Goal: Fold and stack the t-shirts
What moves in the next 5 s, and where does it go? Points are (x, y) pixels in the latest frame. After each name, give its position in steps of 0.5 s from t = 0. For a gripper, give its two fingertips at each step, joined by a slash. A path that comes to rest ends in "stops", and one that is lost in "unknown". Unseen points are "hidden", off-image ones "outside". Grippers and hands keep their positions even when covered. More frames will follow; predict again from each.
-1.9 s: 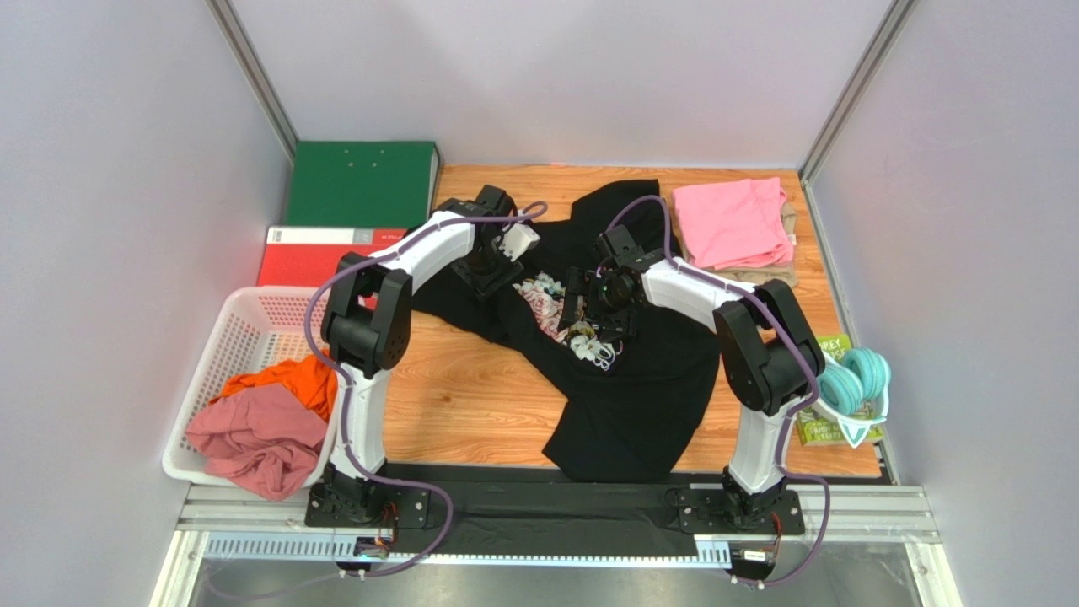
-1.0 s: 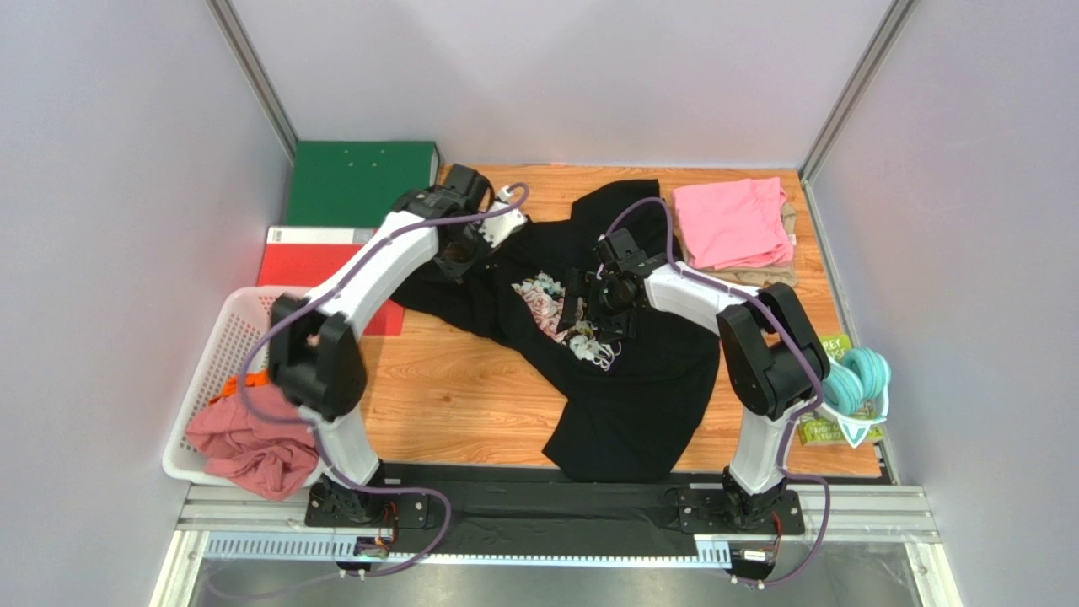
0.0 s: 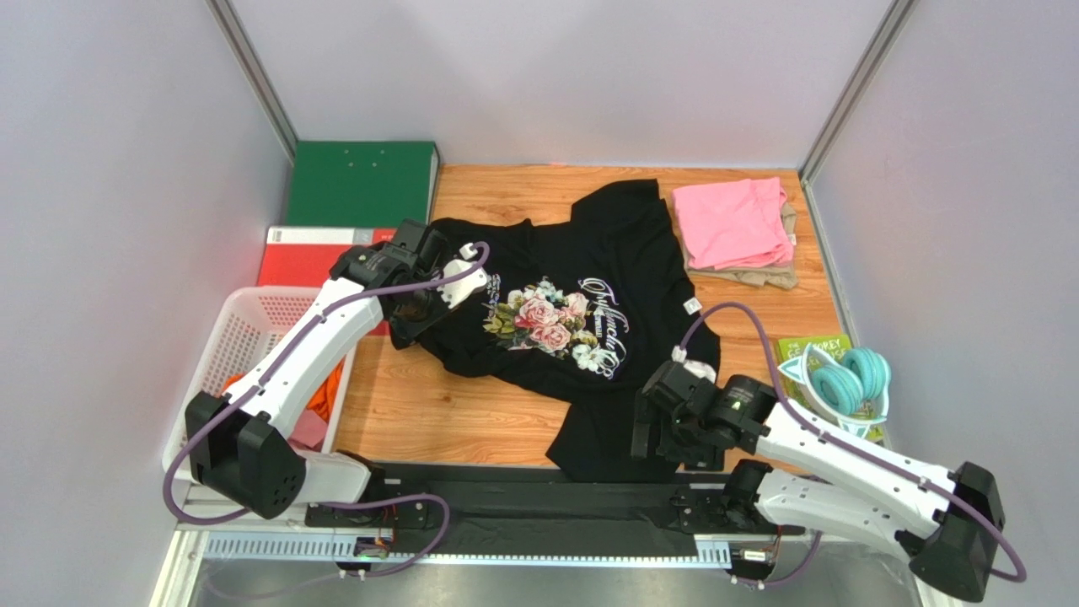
black t-shirt with floral print: (588, 322) (588, 322) (588, 322) (588, 322) (588, 322) (587, 322) (578, 322) (562, 336) (558, 341) (555, 328) (557, 317)
robot's left gripper: (415, 331)/(415, 331) (418, 326)/(418, 326) (417, 331)/(417, 331) (416, 335)/(416, 335) (414, 334)/(414, 334) (413, 334)/(413, 334) (404, 338)/(404, 338) (378, 395)/(378, 395) (372, 403)/(372, 403) (386, 357)/(386, 357) (389, 331)/(389, 331)
robot's right gripper: (633, 456)/(685, 465) (634, 477)/(685, 489) (636, 476)/(687, 489) (632, 453)/(682, 465) (629, 446)/(677, 460) (645, 463)/(647, 463) (664, 451)/(664, 451) (677, 447)/(677, 447) (681, 431)/(681, 431) (689, 377)/(691, 379) (699, 371)/(699, 371)

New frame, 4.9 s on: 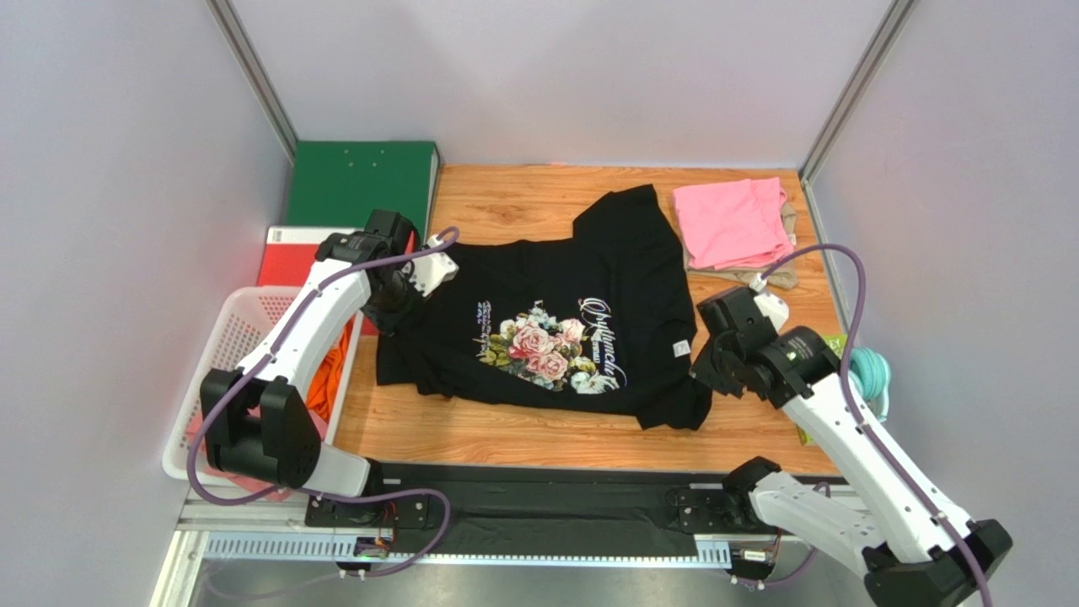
robot's left gripper: (390, 332)/(390, 332) (385, 350)/(385, 350) (369, 291)/(396, 312) (404, 349)/(428, 378) (403, 354)/(425, 380) (409, 361)/(411, 364) (403, 346)/(421, 367) (411, 360)/(427, 380) (422, 366)/(427, 372) (409, 371)/(409, 371) (358, 382)/(358, 382)
robot's right gripper: (699, 375)/(699, 375) (680, 329)/(680, 329) (662, 296)/(679, 305) (653, 291)/(681, 302) (622, 353)/(648, 360) (612, 361)/(628, 365) (609, 357)/(623, 361) (606, 353)/(620, 358) (606, 353)/(620, 358) (612, 352)/(623, 356) (615, 351)/(625, 355)

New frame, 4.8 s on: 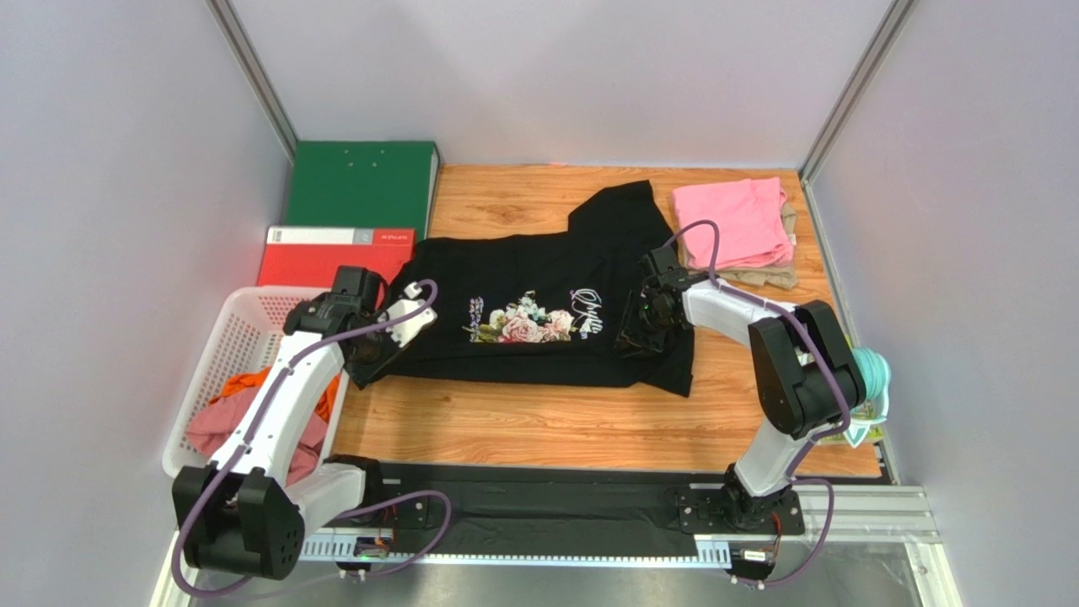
robot's left gripper: (368, 374)/(368, 374) (349, 380)/(349, 380) (375, 320)/(395, 342) (384, 372)/(399, 395) (384, 396)/(394, 419) (396, 399)/(405, 419) (398, 422)/(401, 428) (399, 426)/(399, 426) (397, 381)/(397, 381) (381, 371)/(390, 383) (389, 366)/(399, 377)
robot's right gripper: (615, 351)/(625, 355) (621, 350)/(631, 355) (640, 338)/(653, 343) (632, 341)/(649, 346) (635, 346)/(653, 351) (636, 352)/(653, 357) (633, 352)/(650, 357) (633, 352)/(649, 357) (633, 352)/(649, 356) (661, 337)/(685, 346) (676, 355)/(701, 365)

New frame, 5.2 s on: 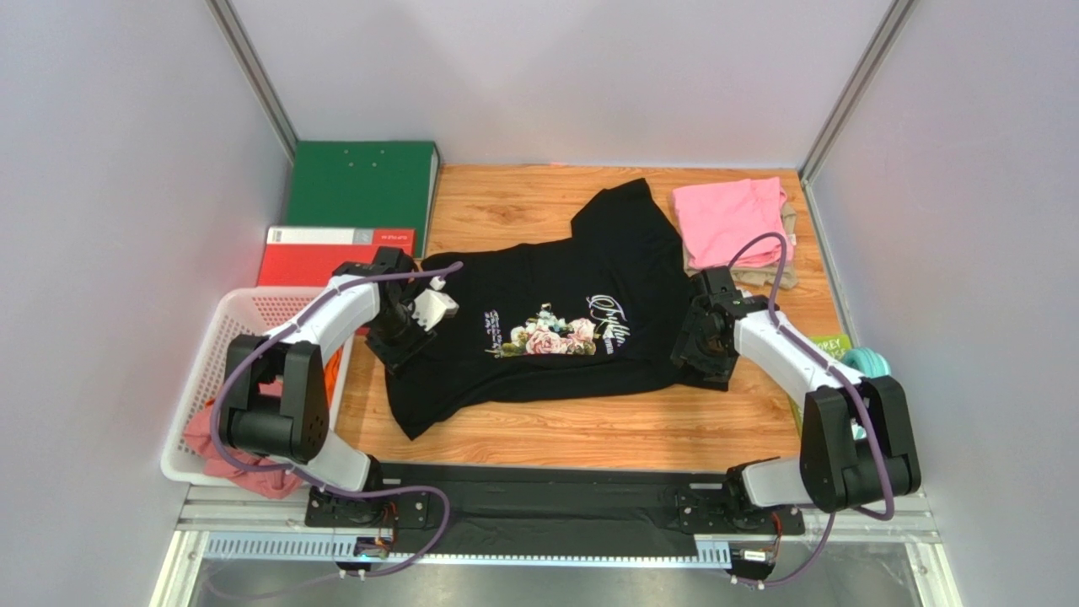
robot's left gripper: (391, 366)/(401, 377) (391, 362)/(401, 373) (390, 361)/(400, 372) (390, 363)/(399, 373) (390, 364)/(400, 375) (395, 353)/(406, 364) (450, 374)/(455, 391) (453, 392)/(456, 411) (468, 397)/(471, 427) (468, 403)/(470, 434) (464, 424)/(464, 424)
robot's right gripper: (680, 366)/(706, 376) (686, 336)/(711, 347) (694, 319)/(717, 331) (686, 320)/(703, 329) (682, 297)/(682, 297) (693, 169)/(693, 169) (684, 196)/(684, 196) stops

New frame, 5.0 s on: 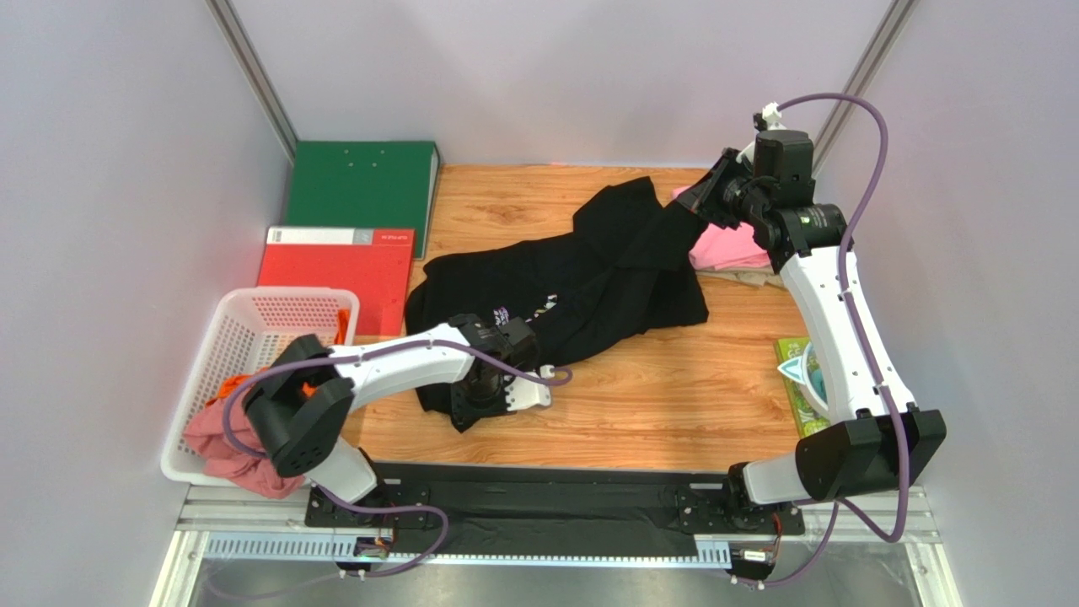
black t-shirt with floral print: (550, 297) (576, 286) (616, 277) (620, 308) (604, 308) (616, 248) (556, 342) (567, 263) (593, 112) (562, 276) (551, 337)
robot's left gripper: (463, 420)/(463, 420) (404, 341)/(404, 341) (373, 322)/(373, 322) (341, 324)/(341, 324) (331, 256)/(331, 256) (188, 174)/(188, 174) (257, 214)/(257, 214) (316, 112)/(316, 112) (277, 118)/(277, 118) (357, 352)/(357, 352) (366, 394)/(366, 394)
robot's right gripper: (683, 199)/(683, 199) (699, 200)/(699, 200) (750, 214)/(750, 214) (803, 215)/(803, 215) (795, 195)/(795, 195) (886, 211)/(886, 211) (855, 184)/(855, 184) (755, 66)/(755, 66) (823, 51)/(823, 51) (728, 291)/(728, 291) (708, 410)/(708, 410)

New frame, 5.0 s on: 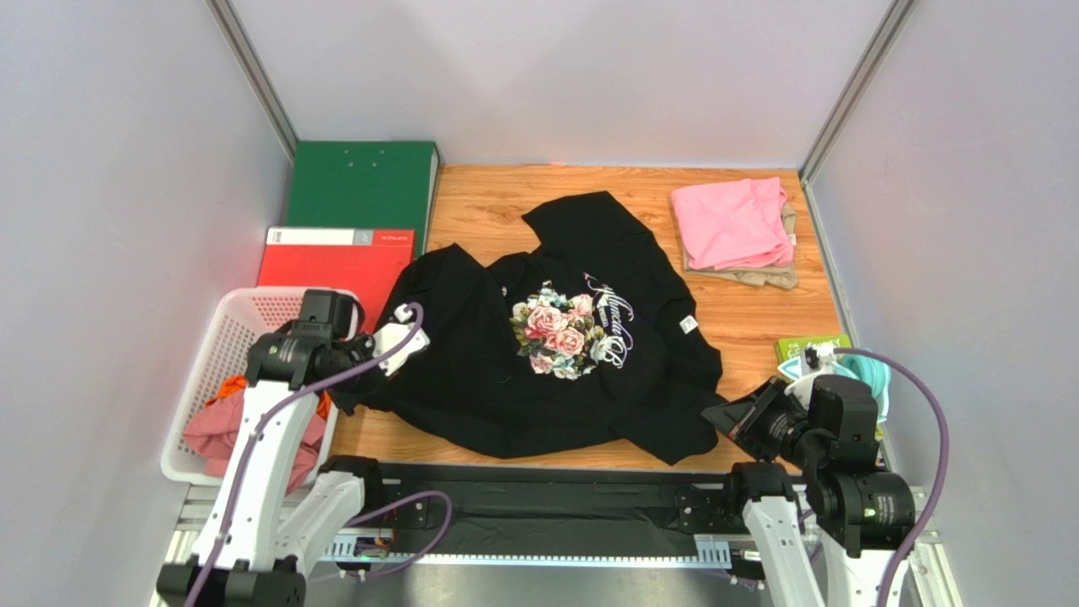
robot's left gripper: (367, 397)/(367, 397) (368, 360)/(368, 360) (370, 331)/(370, 331) (363, 321)/(379, 332) (340, 267)/(370, 281) (334, 283)/(368, 298) (325, 293)/(364, 310) (320, 295)/(364, 311) (320, 231)/(365, 239) (306, 277)/(351, 282) (303, 276)/(349, 283)
robot's right gripper: (707, 413)/(707, 413) (702, 389)/(702, 389) (691, 314)/(691, 314) (680, 302)/(693, 317) (669, 257)/(702, 277) (655, 272)/(696, 291) (656, 274)/(703, 295) (658, 275)/(706, 297) (647, 286)/(696, 305) (632, 293)/(681, 309) (627, 293)/(677, 308)

